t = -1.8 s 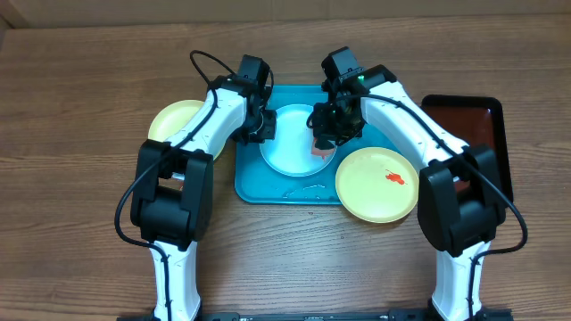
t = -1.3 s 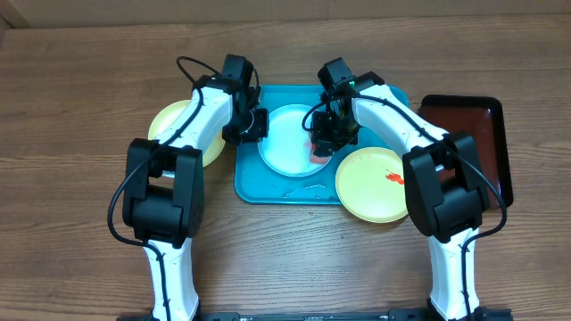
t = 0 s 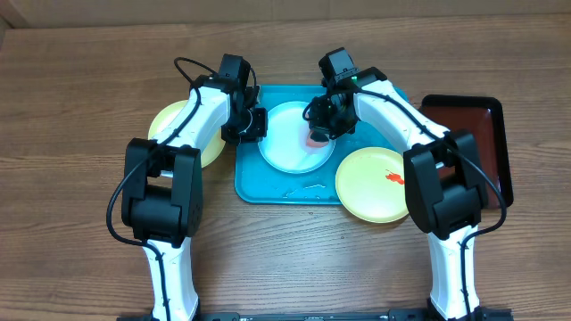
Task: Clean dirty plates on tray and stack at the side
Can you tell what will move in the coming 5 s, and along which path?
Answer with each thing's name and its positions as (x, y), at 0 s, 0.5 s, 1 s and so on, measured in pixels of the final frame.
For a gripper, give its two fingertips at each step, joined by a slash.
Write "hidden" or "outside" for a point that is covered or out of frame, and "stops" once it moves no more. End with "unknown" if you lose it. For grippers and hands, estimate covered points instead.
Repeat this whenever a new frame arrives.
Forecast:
pink sponge: (318, 136) (310, 150) (315, 157) (307, 128) (297, 157) (306, 150) (314, 143) (310, 140) (298, 139) (316, 140) (299, 160)
robot's right gripper: (319, 129)/(319, 129) (304, 146)/(304, 146) (316, 151)/(316, 151) (306, 120)/(306, 120) (296, 155)/(296, 155) (311, 143)/(311, 143) (320, 125)/(320, 126) (316, 145)/(316, 145) (278, 143)/(278, 143) (326, 135)/(326, 135) (300, 160)/(300, 160)

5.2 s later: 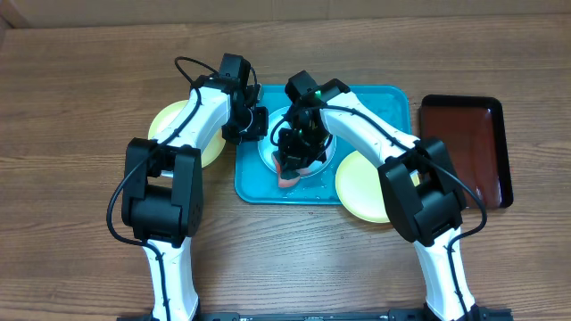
light blue plate: (296, 142) (293, 133) (285, 117) (275, 98) (256, 75) (261, 79) (259, 94) (214, 111) (188, 133) stops
pink sponge: (287, 170) (326, 141) (385, 101) (389, 102) (391, 103) (391, 103) (393, 105) (394, 106) stops
robot's left gripper: (261, 136)/(261, 136) (256, 127)/(256, 127) (249, 107)/(249, 107) (247, 96)/(247, 96) (237, 79)/(237, 79) (239, 79)/(239, 79) (245, 101)/(246, 101) (165, 116)/(165, 115) (150, 152)/(151, 152) (146, 157)/(146, 157) (151, 151)/(163, 143)
robot's right gripper: (285, 168)/(285, 168) (325, 126)/(325, 126) (386, 101)/(386, 101) (391, 102)/(391, 102) (392, 102)/(392, 102) (392, 103)/(392, 103) (394, 106)/(394, 106) (395, 106)/(395, 106) stops

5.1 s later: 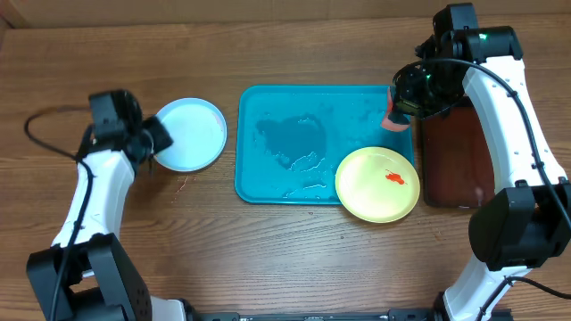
yellow plate with red stain: (377, 185) (377, 185) (377, 185) (377, 185) (378, 186) (373, 179) (346, 147) (339, 140) (341, 140) stops
robot's left gripper: (155, 138)/(168, 130) (253, 124)/(268, 123) (320, 149)/(338, 150) (323, 166)/(340, 167) (338, 177)/(348, 178) (332, 166)/(333, 166) (305, 132)/(305, 133) (294, 132)/(310, 133) (301, 157)/(315, 151) (316, 163)/(320, 161) (304, 142)/(305, 142)

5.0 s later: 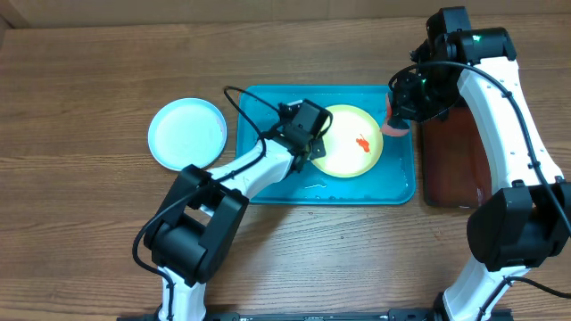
yellow plate with red stain: (344, 141) (343, 136) (342, 133) (335, 135) (328, 137) (324, 135) (323, 138) (324, 139) (327, 136) (320, 136) (320, 133)
pink sponge: (394, 116) (394, 115) (394, 115) (369, 122) (348, 130) (346, 137) (340, 146) (335, 150) (352, 140) (337, 147) (315, 151)
robot's left gripper: (304, 142)/(305, 142) (296, 126)/(312, 129) (305, 145)/(307, 145) (294, 144)/(294, 144) (294, 143)/(294, 143) (284, 138)/(284, 138) (286, 139)/(287, 139) (287, 139)/(287, 139) (290, 139)/(290, 139) (284, 138)/(284, 138) (284, 138)/(284, 138)
robot's right gripper: (395, 115)/(396, 115) (395, 114)/(396, 115) (395, 114)/(396, 114) (380, 114)/(380, 114) (342, 127)/(342, 127) (345, 129)/(345, 129) (342, 143)/(342, 143) (318, 150)/(319, 150) (359, 138)/(359, 138) (333, 145)/(333, 145) (314, 147)/(314, 147)

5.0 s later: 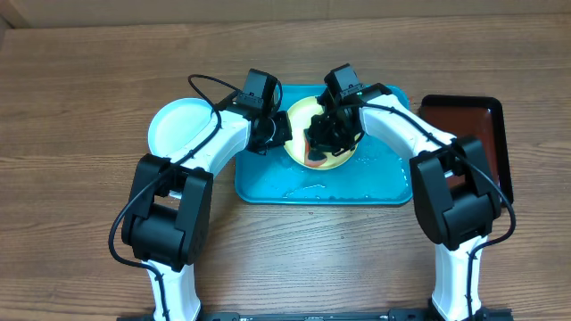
yellow plate with red stain: (320, 133) (322, 127) (328, 145) (328, 153) (326, 155) (327, 155) (330, 154) (327, 152) (324, 149) stops
pink sponge: (315, 151) (330, 130) (343, 150) (335, 159) (323, 161) (326, 161) (334, 159) (333, 158) (332, 155) (332, 141) (336, 136)
robot's left gripper: (284, 138)/(284, 138) (286, 137)/(286, 137) (292, 141)/(292, 141) (289, 139)/(289, 139) (288, 150)/(294, 149) (294, 155)/(294, 155) (295, 153)/(295, 153) (294, 150)/(294, 150) (288, 148)/(288, 148) stops
robot's right gripper: (314, 147)/(314, 147) (336, 122)/(336, 122) (351, 146)/(351, 146) (325, 160)/(325, 160) (321, 158)/(321, 158) (321, 158)/(321, 158) (350, 154)/(350, 154) (348, 147)/(348, 147) (309, 161)/(309, 161) (307, 146)/(307, 146) (344, 139)/(344, 139)

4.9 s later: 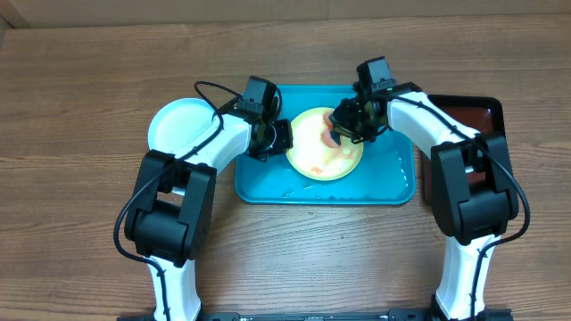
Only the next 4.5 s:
yellow plate with red stain: (325, 144) (326, 150) (324, 146) (299, 131) (288, 118) (290, 99) (296, 73) (298, 52) (291, 52) (278, 73)
pink sponge: (332, 130) (341, 154) (332, 168) (371, 125) (417, 108) (431, 111) stops
robot's left gripper: (288, 147)/(288, 147) (289, 149)/(290, 149) (287, 146)/(287, 146) (258, 124)/(258, 124) (265, 113)/(265, 113) (264, 84)/(264, 84) (266, 56)/(266, 56) (278, 47)/(278, 47) (274, 44)/(274, 45) (267, 62)/(267, 62)
robot's right gripper: (340, 134)/(340, 134) (353, 160)/(353, 160) (331, 167)/(331, 167) (370, 114)/(370, 114) (429, 105)/(429, 105) (434, 107)/(434, 107) stops

